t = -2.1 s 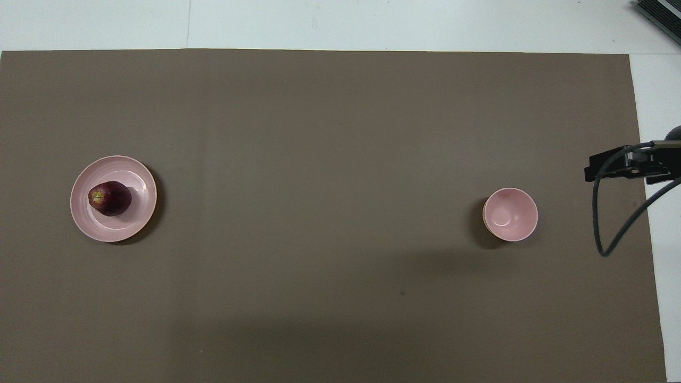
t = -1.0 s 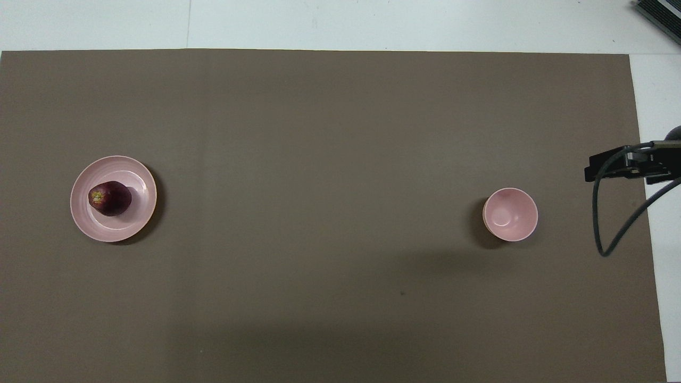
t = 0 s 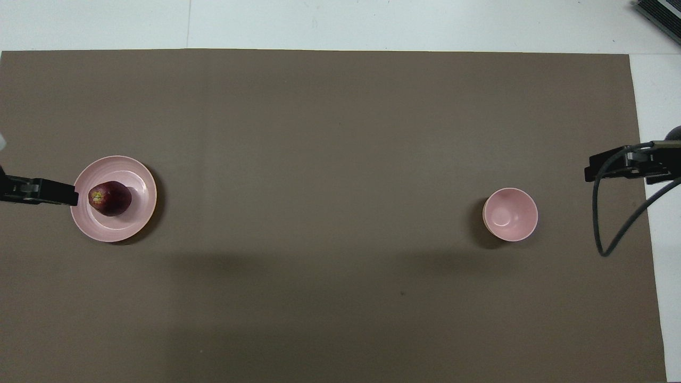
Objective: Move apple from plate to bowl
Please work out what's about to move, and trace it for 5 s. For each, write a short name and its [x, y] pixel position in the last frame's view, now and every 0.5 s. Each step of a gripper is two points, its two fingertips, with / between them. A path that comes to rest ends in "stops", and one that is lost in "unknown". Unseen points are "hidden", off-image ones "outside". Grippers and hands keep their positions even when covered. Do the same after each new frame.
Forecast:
dark red apple: [110, 198] [110, 198] [110, 198] [110, 198] [110, 198] [107, 196] [128, 195] [205, 197] [286, 192] [337, 200] [356, 213]
robot's left gripper: [74, 198]/[18, 196] [100, 195]/[52, 195] [126, 190]/[84, 190] [115, 187]/[74, 189] [126, 192]/[88, 195] [123, 186]/[92, 187] [136, 190]/[107, 191] [226, 189]/[202, 195] [306, 180]/[283, 189] [351, 187]/[326, 196] [373, 205]/[346, 212]
robot's right gripper: [647, 177]/[589, 174] [647, 177]/[589, 174] [647, 177]/[589, 174] [647, 177]/[589, 174] [647, 177]/[589, 174] [645, 179]/[587, 177] [606, 193]/[553, 192] [519, 220]/[479, 217] [459, 248]/[427, 229] [423, 261]/[394, 220] [418, 244]/[402, 193]

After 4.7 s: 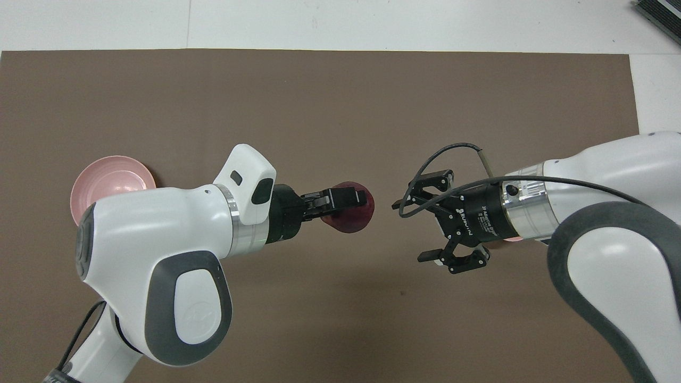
dark red apple: [348, 207] [363, 218] [365, 218] [367, 222] [372, 223] [423, 219] [477, 220] [501, 223] [516, 222] [511, 216] [508, 213]
robot's left gripper: [361, 195]/[335, 203] [377, 208]/[349, 214] [377, 205]/[350, 212] [383, 211]/[355, 217] [384, 211]/[356, 218] [390, 215]/[350, 225] [326, 212]/[287, 220] [249, 195]/[204, 195] [203, 182]/[150, 179] [99, 181]/[37, 174] [73, 188]/[5, 177]
robot's right gripper: [419, 256]/[395, 209] [406, 242]/[393, 190] [390, 245]/[377, 193] [367, 246]/[357, 200] [367, 245]/[358, 202] [417, 237]/[404, 196] [484, 235]/[460, 204] [532, 231]/[499, 214] [524, 225]/[496, 213] [521, 218]/[493, 204] [559, 192]/[518, 179]

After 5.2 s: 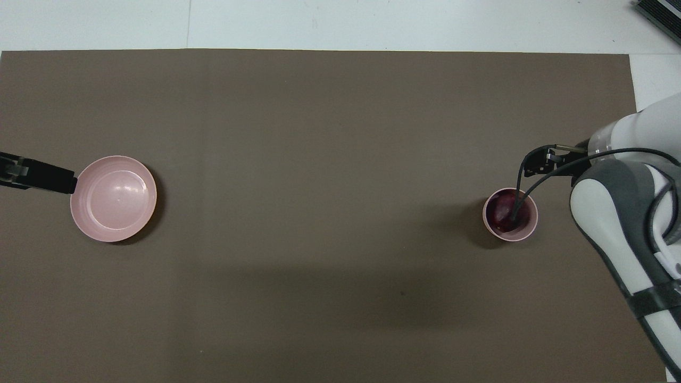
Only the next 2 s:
robot's left gripper: [68, 184]/outside [57, 184]/outside [45, 183]/outside stops
robot's right gripper: [572, 180]/[528, 171] [605, 160]/[554, 157] [631, 170]/[575, 167] stops

